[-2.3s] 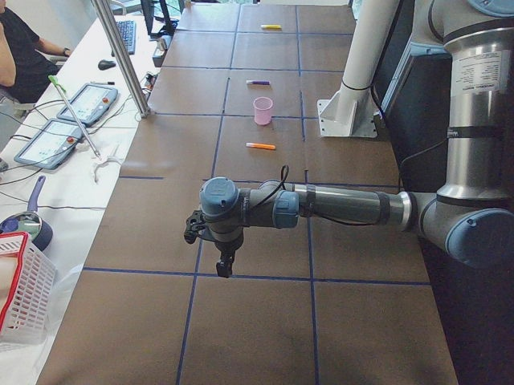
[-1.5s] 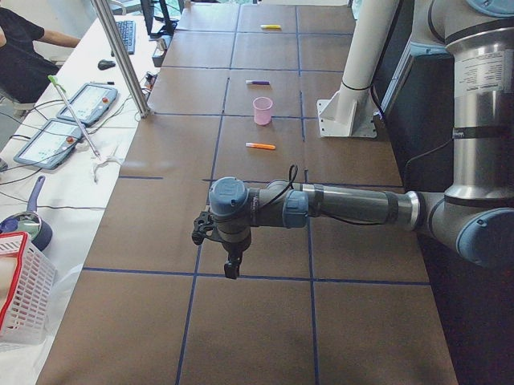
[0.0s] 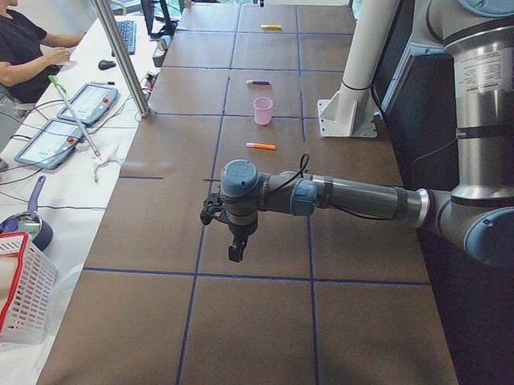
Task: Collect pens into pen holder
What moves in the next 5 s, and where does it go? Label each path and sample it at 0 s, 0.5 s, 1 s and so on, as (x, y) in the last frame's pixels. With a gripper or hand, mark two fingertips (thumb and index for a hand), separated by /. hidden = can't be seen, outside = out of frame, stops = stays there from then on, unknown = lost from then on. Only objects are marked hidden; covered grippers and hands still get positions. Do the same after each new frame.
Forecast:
green pen: hidden hidden (247, 204) (247, 204) (247, 204) (247, 204) (247, 204) (246, 194) (244, 179) (243, 163) (243, 112)
hand on the right: (81, 37)/(85, 36) (79, 39)/(83, 38) (76, 41)/(81, 39) (76, 42)/(81, 40) (75, 43)/(80, 42) (75, 44)/(79, 43) (74, 43)/(79, 43) (73, 45)/(78, 44) (71, 47)/(76, 46) stops
robot's left gripper: (240, 259)/(250, 233) (232, 242)/(244, 219) (233, 230)/(244, 209) (229, 213)/(239, 194) (234, 208)/(242, 190) (244, 208)/(250, 191) (247, 212)/(251, 196) (246, 211)/(251, 197) (248, 205)/(249, 201) (244, 165)/(246, 162) (245, 115)/(246, 112)

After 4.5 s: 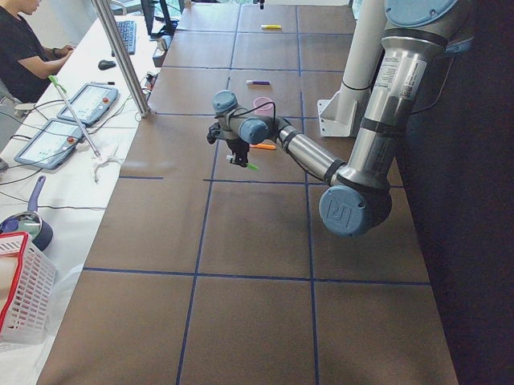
green pen: (243, 163) (243, 110) (250, 102) (256, 94) (259, 92) hidden hidden hidden hidden hidden hidden
hand on the left: (68, 55)/(73, 53) (68, 54)/(73, 52) (65, 59)/(69, 58) (62, 65)/(66, 64) (61, 68)/(64, 68) (49, 59)/(53, 60) (31, 45)/(35, 48) (12, 31)/(17, 36) (5, 28)/(8, 34) (3, 32)/(5, 38) (2, 35)/(2, 41)
hand on the right: (70, 50)/(75, 49) (71, 49)/(76, 47) (70, 51)/(74, 50) (69, 53)/(73, 53) (71, 52)/(74, 52) (70, 52)/(73, 53) (68, 55)/(71, 57) (66, 58)/(69, 60) (65, 60)/(68, 62) stops
robot's left gripper: (244, 163)/(245, 160) (245, 113)/(247, 110) (255, 94)/(257, 91) (259, 95)/(260, 92) (258, 97)/(260, 94) (256, 99)/(262, 89) (247, 111)/(253, 103) (240, 131)/(246, 121) stops
robot's right gripper: (261, 11)/(259, 4) (261, 11)/(258, 4) (261, 11)/(258, 4) (261, 11)/(258, 4) (261, 11)/(258, 4) (262, 12)/(258, 5) (262, 16)/(260, 9) (264, 21)/(261, 15) (268, 24)/(267, 18) (269, 26)/(268, 20) (267, 29)/(267, 23)

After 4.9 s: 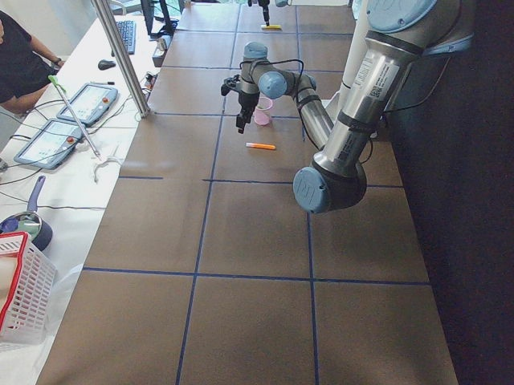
yellow pen: (271, 26) (271, 26) (271, 26) (271, 26) (271, 26) (271, 26) (268, 25) (261, 26) (251, 29) (249, 43) hidden
robot's right gripper: (268, 28)/(268, 22) (265, 30)/(266, 24) (267, 30)/(267, 25) (268, 30)/(269, 25) (269, 31)/(270, 26) (269, 31)/(270, 27) (269, 30)/(269, 29) (258, 27)/(258, 26) (250, 33)/(250, 32) (246, 49)/(246, 48) (250, 68)/(250, 67)

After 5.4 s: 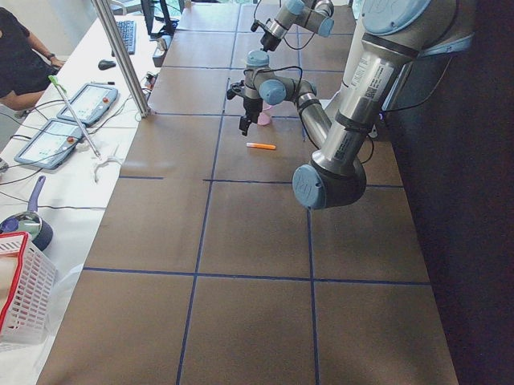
orange pen: (261, 146) (261, 146) (261, 146) (261, 146) (261, 146) (261, 146) (261, 146) (261, 146) (260, 140) (259, 130) (258, 117)
robot's left gripper: (247, 137)/(256, 126) (251, 140)/(260, 128) (252, 140)/(261, 128) (257, 141)/(264, 129) (258, 144)/(264, 131) (257, 149)/(263, 136) (256, 152)/(261, 139) (256, 152)/(260, 144) (258, 149)/(259, 147) (256, 136)/(257, 133) (243, 97)/(244, 94)
robot's right gripper: (249, 77)/(250, 76) (251, 88)/(252, 87) (254, 94)/(256, 91) (256, 91)/(258, 86) (250, 79)/(253, 75) (249, 65)/(251, 60) (250, 61)/(252, 56) (251, 60)/(253, 56) (251, 60)/(252, 56) (249, 58)/(251, 54) (249, 55)/(251, 51)

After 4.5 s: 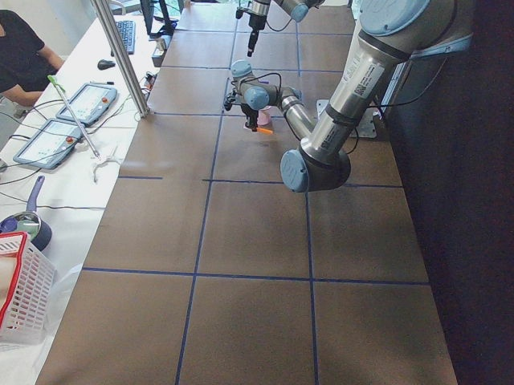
orange pen: (259, 129) (258, 116) (258, 103) (258, 97) (260, 103) (262, 107) stops
robot's left gripper: (256, 134)/(257, 131) (243, 96)/(244, 93) (249, 90)/(250, 87) (255, 98)/(256, 95) (255, 102)/(257, 97) (249, 97)/(253, 89) (240, 111)/(244, 100) (241, 119)/(245, 107) stops
robot's right gripper: (249, 58)/(251, 54) (249, 55)/(251, 51) (249, 55)/(251, 51) (248, 55)/(251, 51) (249, 55)/(251, 51) (248, 59)/(251, 54) (251, 72)/(254, 65) (254, 81)/(256, 74) (256, 86)/(257, 77) (256, 87)/(256, 78) (256, 86)/(256, 82)

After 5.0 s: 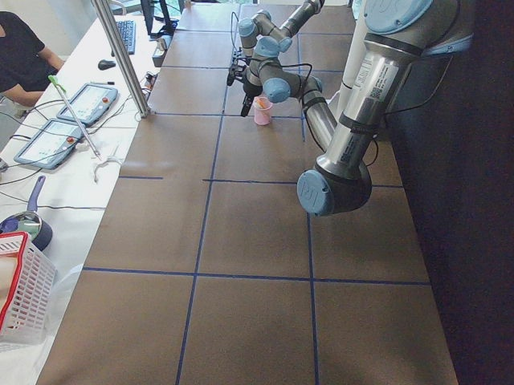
robot's left gripper: (243, 117)/(246, 104) (243, 118)/(247, 106) (243, 120)/(247, 108) (244, 121)/(248, 109) (244, 122)/(248, 110) (243, 122)/(247, 110) (243, 122)/(248, 110) (243, 123)/(247, 111) (242, 124)/(247, 112) (242, 126)/(247, 114) (235, 141)/(242, 131)

